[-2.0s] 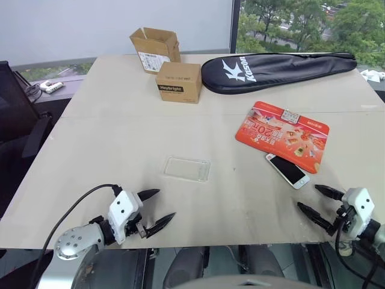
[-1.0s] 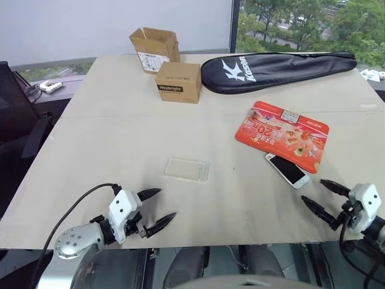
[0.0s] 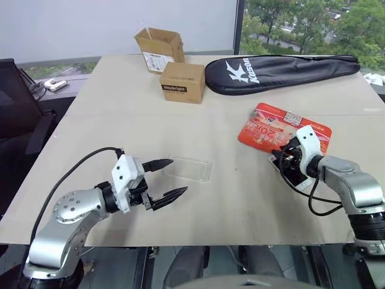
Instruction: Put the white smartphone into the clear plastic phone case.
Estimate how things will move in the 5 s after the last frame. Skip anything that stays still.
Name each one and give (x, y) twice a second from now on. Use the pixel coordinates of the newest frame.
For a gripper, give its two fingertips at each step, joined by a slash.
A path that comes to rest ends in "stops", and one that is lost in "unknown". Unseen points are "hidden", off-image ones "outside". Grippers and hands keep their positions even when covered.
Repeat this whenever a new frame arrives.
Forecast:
red printed mouse pad: (283, 135) (285, 128) (370, 85) (354, 113) (361, 128) (363, 131) stops
clear plastic phone case: (186, 169) (186, 169) (186, 169) (186, 169) (186, 169) (186, 169) (186, 169) (190, 166) (230, 165) (234, 167) (234, 167)
left gripper: (174, 161)/(188, 187) (175, 157)/(189, 184) (176, 148)/(191, 174) (173, 149)/(189, 175) (158, 159)/(174, 181) (166, 164)/(176, 185) (186, 167)/(188, 187) (194, 174)/(194, 176) (232, 173)/(233, 176) (226, 170)/(228, 181) (214, 164)/(216, 185)
right gripper: (282, 147)/(272, 152) (283, 141)/(280, 144) (367, 95)/(365, 97) (324, 113)/(319, 115) (293, 136)/(283, 153) (275, 157)/(263, 178) (273, 170)/(261, 193) (279, 166)/(265, 190) (300, 156)/(282, 173) (301, 158)/(284, 173) (297, 164)/(281, 177)

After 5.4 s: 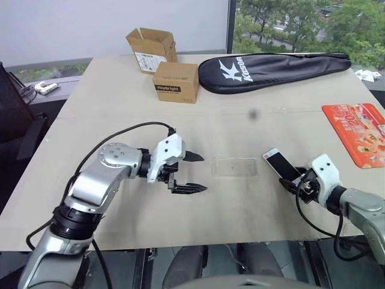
white smartphone: (283, 169) (283, 168) (271, 160) (259, 158) (257, 162) (254, 163) (253, 161) (252, 159) (254, 161) (256, 165) (257, 167)
left gripper: (205, 160)/(208, 188) (201, 156)/(206, 184) (199, 149)/(205, 176) (203, 145)/(208, 166) (227, 152)/(228, 155) (234, 162)/(234, 164) (236, 164)/(237, 167) (236, 164)/(237, 166) (237, 164)/(238, 167) stops
right gripper: (295, 168)/(279, 179) (295, 167)/(280, 178) (281, 156)/(271, 172) (266, 150)/(266, 171) (262, 151)/(266, 173) (260, 153)/(264, 174) (261, 153)/(263, 176) (258, 143)/(260, 168) (255, 141)/(259, 166) (255, 150)/(259, 175) (254, 155)/(258, 180)

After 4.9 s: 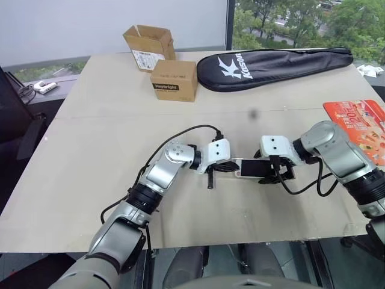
red printed mouse pad: (363, 131) (363, 131) (363, 131) (363, 131) (363, 131) (363, 131) (363, 131) (363, 131) (363, 131) (363, 131) (365, 139)
white smartphone: (257, 168) (257, 167) (257, 167) (257, 167) (259, 167) (255, 169) (251, 170) (249, 170) (249, 170) (248, 170) (251, 173)
clear plastic phone case: (236, 169) (236, 169) (236, 169) (236, 169) (237, 169) (246, 170) (250, 171) (249, 172) (249, 172) (248, 172) (251, 174)
left gripper: (239, 167)/(239, 169) (238, 162)/(239, 165) (238, 156)/(239, 159) (225, 152)/(226, 154) (218, 163)/(219, 165) (222, 171)/(223, 173) (218, 168)/(218, 171) (209, 154)/(210, 156) (230, 169)/(231, 171) (236, 174)/(236, 176) (233, 174)/(233, 176)
right gripper: (254, 157)/(258, 182) (264, 155)/(266, 173) (275, 156)/(276, 164) (284, 158)/(283, 160) (284, 161)/(284, 163) (279, 165)/(279, 167) (279, 165)/(279, 167) (274, 145)/(273, 148) (267, 157)/(266, 159) (263, 164)/(262, 166) (266, 168)/(265, 170)

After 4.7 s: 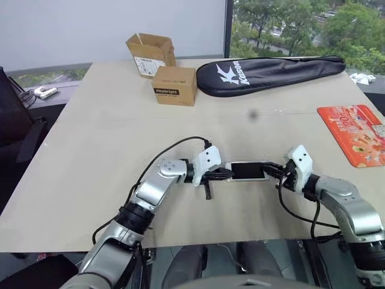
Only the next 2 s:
red printed mouse pad: (363, 131) (366, 145) (366, 145) (367, 140) (367, 137)
left gripper: (234, 173)/(234, 175) (233, 175)/(233, 177) (233, 175)/(233, 178) (224, 163)/(224, 165) (208, 155)/(211, 160)
right gripper: (262, 165)/(262, 167) (268, 170)/(267, 172) (269, 179)/(269, 181) (273, 174)/(271, 177) (286, 170)/(279, 177)

